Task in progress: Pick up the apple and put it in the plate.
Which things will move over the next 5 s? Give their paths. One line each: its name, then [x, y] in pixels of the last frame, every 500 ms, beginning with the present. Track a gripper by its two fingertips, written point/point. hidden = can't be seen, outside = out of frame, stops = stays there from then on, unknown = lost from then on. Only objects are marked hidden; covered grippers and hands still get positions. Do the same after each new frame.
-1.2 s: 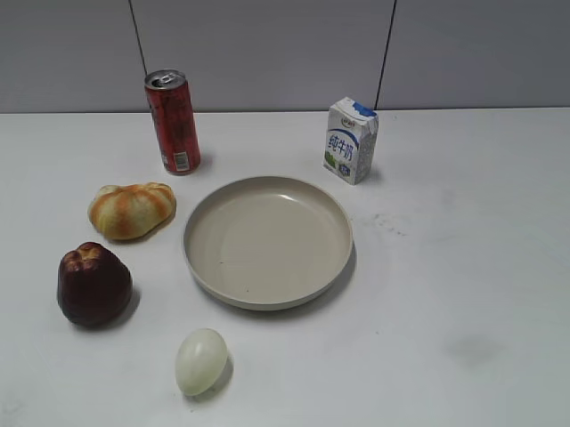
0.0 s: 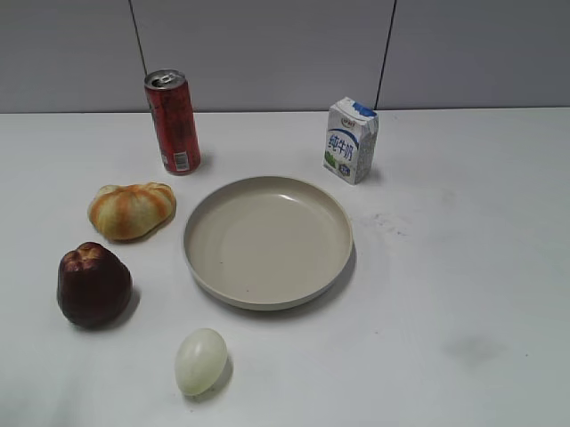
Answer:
dark red apple: [94, 285] [94, 285] [94, 285] [132, 224] [182, 144] [220, 217] [222, 226] stops
robot's left gripper: outside [8, 217]/[64, 246] [61, 271]/[108, 297] [70, 243]/[112, 261] [162, 136]/[206, 145] [201, 215]/[241, 227] [194, 143]/[244, 158] outside/[5, 49] outside stops

